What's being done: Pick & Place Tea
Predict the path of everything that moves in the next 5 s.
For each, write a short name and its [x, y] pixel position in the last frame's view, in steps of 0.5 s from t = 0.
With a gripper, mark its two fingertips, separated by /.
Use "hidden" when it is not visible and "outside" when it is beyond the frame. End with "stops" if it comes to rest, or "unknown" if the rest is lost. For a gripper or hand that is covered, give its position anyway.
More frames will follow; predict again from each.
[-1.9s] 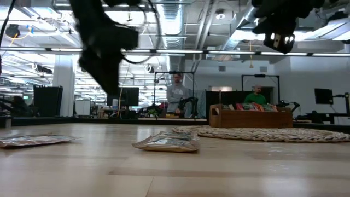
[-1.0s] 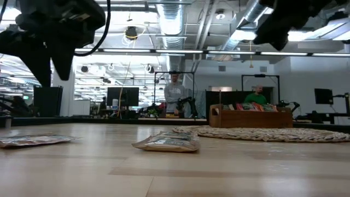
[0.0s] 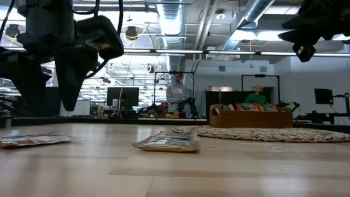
brown tea packet: [34, 141] [34, 141] [33, 141] [28, 141] [25, 140] [52, 135] [96, 117] [179, 48] [210, 32] [217, 32] [216, 36]
robot's left gripper: [40, 117]/[67, 112] [26, 125]/[65, 118] [7, 147]/[48, 144] outside/[30, 152] [10, 153]/[27, 153] [43, 142]/[47, 142] [95, 117]/[98, 116] [182, 49]/[184, 47] [215, 26]/[217, 24] [217, 30]/[219, 28] [213, 34]/[215, 32]
robot's right gripper: [282, 29]/[278, 38] [281, 31]/[278, 39] [281, 31]/[278, 40] [280, 32]/[277, 41] [280, 33]/[277, 41] [280, 33]/[277, 41] [280, 29]/[277, 38] [288, 1]/[279, 24] outside/[254, 25] [243, 7]/[236, 34] [229, 8]/[223, 35]

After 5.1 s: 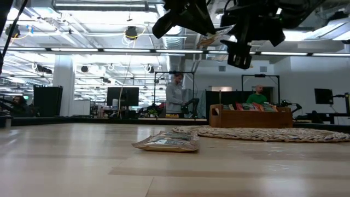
brown tea packet: [215, 37] [215, 38] [215, 39] [218, 48] [225, 64] [233, 83] [235, 97] [234, 102] hidden hidden hidden
robot's left gripper: [213, 34]/[215, 32] [213, 34]/[215, 32] [213, 33]/[215, 32] [214, 33]/[217, 30] [194, 44]/[207, 34] [167, 56]/[180, 52] [167, 55]/[180, 50] [167, 53]/[180, 47] stops
robot's right gripper: [228, 11]/[222, 38] [224, 19]/[221, 34] [223, 25]/[222, 28] [227, 40]/[227, 40] [240, 70]/[240, 70] [245, 76]/[245, 76] [237, 86]/[237, 86] [237, 95]/[237, 95] [237, 95]/[237, 95] [237, 96]/[233, 95] [244, 73]/[240, 75]

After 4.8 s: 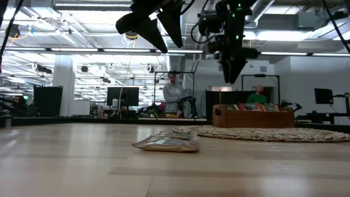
robot's left gripper: [168, 52]/[181, 47] [166, 50]/[179, 44] [177, 45]/[191, 36] [191, 37]/[206, 25] [196, 32]/[211, 20] [180, 46]/[197, 32] [162, 83]/[184, 74] [162, 98]/[183, 91] [157, 108]/[190, 99] [159, 118]/[198, 107] [157, 134]/[198, 125]
robot's right gripper: [231, 85]/[227, 84] [263, 49]/[258, 53] [308, 32]/[302, 38] [318, 49]/[312, 55] [316, 23]/[309, 31] [320, 18]/[313, 27] stops

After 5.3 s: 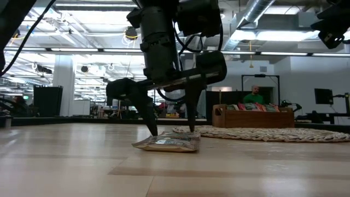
brown tea packet: [177, 135] [177, 135] [175, 136] [174, 136] [164, 134] [153, 132] stops
robot's left gripper: [159, 139]/[194, 132] [155, 146]/[188, 142] [154, 150]/[176, 148] [146, 148]/[166, 148] [134, 137]/[151, 140] [140, 120]/[158, 120] [145, 119]/[163, 118] [156, 118]/[174, 116] [150, 118]/[183, 114] [145, 118]/[182, 114] [140, 126]/[177, 125]

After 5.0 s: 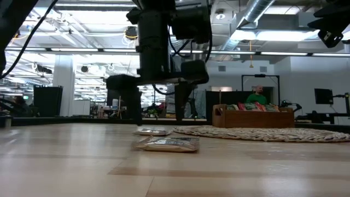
brown tea packet: [153, 132] [153, 131] [153, 131] [154, 131] [155, 131] [147, 131] [132, 131] [113, 130] [109, 130] stops
robot's left gripper: [140, 126]/[177, 125] [139, 140]/[175, 142] [137, 141]/[170, 144] [142, 141]/[164, 143] [145, 136]/[165, 137] [148, 132]/[166, 133] [154, 116]/[172, 116] [179, 89]/[196, 84] [125, 87]/[144, 87] [122, 86]/[142, 86] [103, 90]/[136, 92]
robot's right gripper: [315, 18]/[309, 26] [314, 17]/[309, 25] [314, 17]/[309, 25] [314, 17]/[309, 25] [311, 16]/[306, 25] [309, 9]/[304, 18] [309, 7]/[304, 17] [303, 14]/[301, 26] [286, 21]/[284, 31] [286, 22]/[283, 32] [291, 18]/[287, 28]

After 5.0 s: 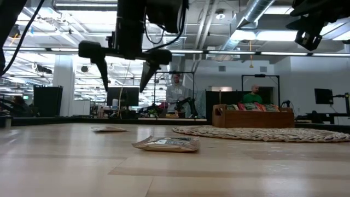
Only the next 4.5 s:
brown tea packet: [109, 130] [109, 130] [109, 130] [110, 129] [110, 129] [109, 129] [111, 128] [114, 128] [115, 127] [127, 120]
robot's left gripper: [103, 90]/[136, 92] [98, 106]/[131, 110] [88, 125]/[123, 129] [88, 129]/[123, 131] [89, 132]/[124, 134] [89, 132]/[125, 134] [93, 134]/[125, 135] [100, 135]/[121, 135] [105, 134]/[122, 134] [118, 127]/[132, 126]
robot's right gripper: [291, 18]/[287, 28] [298, 13]/[293, 24] [298, 13]/[293, 24] [298, 13]/[293, 24] [298, 13]/[293, 24] [297, 13]/[292, 25] [297, 13]/[292, 24] [297, 13]/[292, 24] [297, 12]/[292, 23] [295, 8]/[289, 19]

